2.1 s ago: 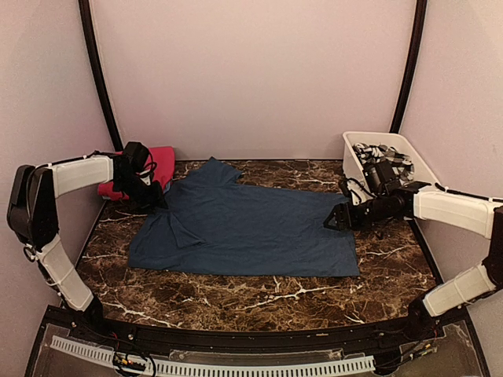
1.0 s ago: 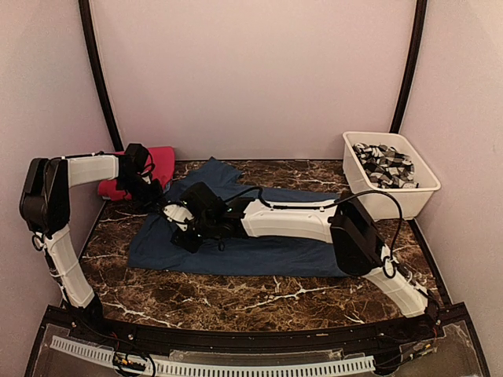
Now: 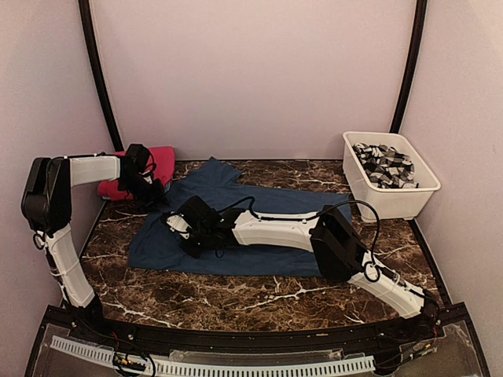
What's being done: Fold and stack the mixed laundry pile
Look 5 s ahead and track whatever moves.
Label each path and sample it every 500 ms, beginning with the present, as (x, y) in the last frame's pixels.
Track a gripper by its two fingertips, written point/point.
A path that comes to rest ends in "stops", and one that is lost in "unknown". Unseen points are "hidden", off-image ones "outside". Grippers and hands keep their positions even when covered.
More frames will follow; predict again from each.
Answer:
robot's left gripper: (160, 210)/(169, 205) (164, 211)/(173, 207) (167, 211)/(169, 210) (167, 210)/(167, 210) (169, 192)/(169, 192) (174, 189)/(174, 189) (164, 195)/(178, 190) (136, 218)/(151, 209) (146, 244)/(160, 235) (137, 263)/(150, 252) (134, 251)/(148, 241)
robot's right gripper: (185, 242)/(185, 241) (185, 238)/(186, 237) (186, 242)/(186, 241) (187, 233)/(188, 233) (198, 218)/(198, 218) (202, 214)/(202, 214) (208, 207)/(220, 197) (263, 193)/(280, 188) (296, 259)/(312, 257) (307, 267)/(323, 269) (317, 259)/(333, 261)

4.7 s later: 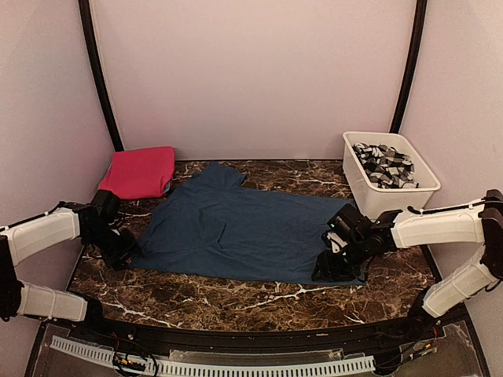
dark blue t-shirt: (244, 232) (244, 232) (244, 232) (244, 232) (244, 232) (246, 232) (248, 232) (248, 232) (246, 236) (242, 244) (239, 249)
robot's left gripper: (131, 267)/(144, 256) (139, 233)/(153, 224) (142, 235)/(156, 228) (142, 236)/(156, 229) (143, 236)/(157, 229) (143, 239)/(156, 232) (144, 238)/(157, 231) (164, 226)/(182, 217) (169, 235)/(186, 224) (151, 259)/(168, 246) (144, 246)/(163, 234)
robot's right gripper: (313, 278)/(329, 280) (333, 245)/(346, 246) (348, 246)/(357, 245) (347, 244)/(355, 244) (351, 245)/(351, 245) (359, 238)/(359, 238) (360, 248)/(366, 248) (340, 229)/(369, 230) (302, 244)/(329, 241) (294, 264)/(322, 261) (298, 273)/(327, 268)

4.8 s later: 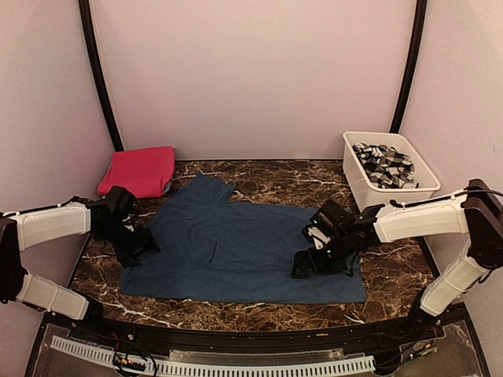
robot's left gripper: (141, 263)/(159, 250) (155, 188)/(175, 179) (182, 168)/(196, 164) (188, 176)/(202, 176) (196, 179)/(202, 180) (197, 180)/(197, 180) (192, 180)/(195, 180) (188, 181)/(189, 181) (177, 181)/(186, 180) (181, 174)/(193, 173) (180, 170)/(192, 169)
robot's right gripper: (292, 276)/(320, 272) (312, 213)/(339, 212) (310, 213)/(334, 210) (311, 212)/(336, 208) (319, 214)/(343, 209) (323, 224)/(343, 219) (336, 209)/(352, 207) (331, 210)/(344, 209) (328, 209)/(344, 209) (328, 207)/(345, 208) (330, 202)/(347, 204)

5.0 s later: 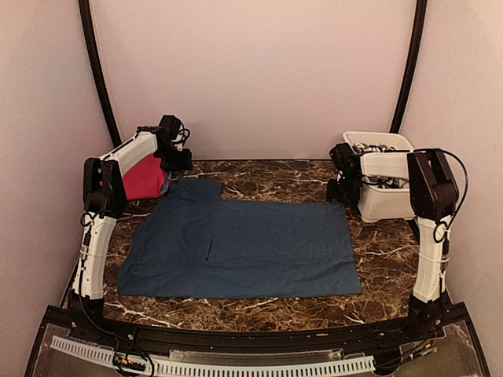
robot's left gripper: (180, 170)/(193, 170) (179, 171)/(191, 170) (175, 173)/(188, 173) (169, 186)/(181, 187) (165, 168)/(174, 169) (180, 196)/(186, 196) (204, 193)/(211, 194) (176, 183)/(186, 183) (179, 183)/(189, 184) (184, 185)/(191, 186) (189, 186)/(189, 186)
robot's right gripper: (330, 200)/(347, 202) (335, 200)/(348, 202) (340, 203)/(340, 203) (339, 203)/(339, 203) (338, 203)/(338, 203) (338, 203)/(339, 203) (340, 203)/(340, 203) (340, 203)/(341, 203) (340, 203)/(341, 203) (340, 203)/(340, 203) (335, 199)/(336, 199)

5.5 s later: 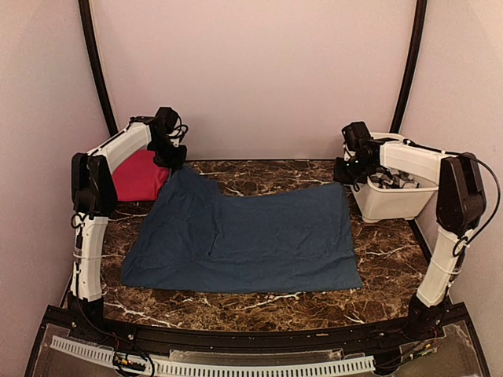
dark blue t-shirt: (241, 237) (245, 243) (244, 252) (240, 256) stops
robot's left gripper: (180, 168)/(180, 168) (159, 197)/(159, 197) (148, 209)/(148, 209) (142, 226)/(142, 226) (142, 238)/(142, 238) (128, 231)/(145, 233) (147, 215)/(164, 215) (152, 219)/(168, 220) (125, 228)/(141, 227) (129, 232)/(142, 230) (134, 241)/(146, 238)
robot's right gripper: (340, 179)/(341, 179) (347, 193)/(348, 193) (349, 208)/(350, 208) (346, 221)/(347, 221) (344, 234)/(344, 234) (339, 234)/(356, 236) (331, 222)/(346, 223) (332, 232)/(348, 232) (338, 237)/(351, 238) (339, 240)/(352, 241) (342, 239)/(351, 240)

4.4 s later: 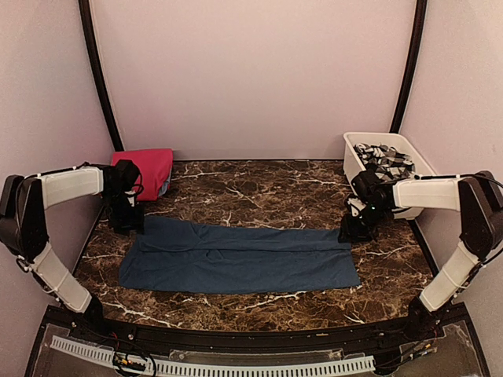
robot's left gripper: (130, 234)/(143, 232) (133, 239)/(146, 236) (137, 243)/(148, 240) (140, 243)/(147, 241) (144, 242)/(144, 242) (144, 211)/(144, 211) (140, 208)/(140, 208) (144, 237)/(144, 237) (145, 238)/(145, 238) (130, 230)/(143, 228) (143, 217)/(151, 215)
robot's right gripper: (339, 240)/(352, 241) (342, 239)/(351, 240) (342, 240)/(351, 240) (345, 240)/(345, 240) (346, 234)/(346, 234) (343, 195)/(344, 195) (347, 196)/(348, 196) (349, 224)/(350, 224) (350, 226)/(351, 226) (345, 222)/(364, 225) (317, 210)/(333, 210)

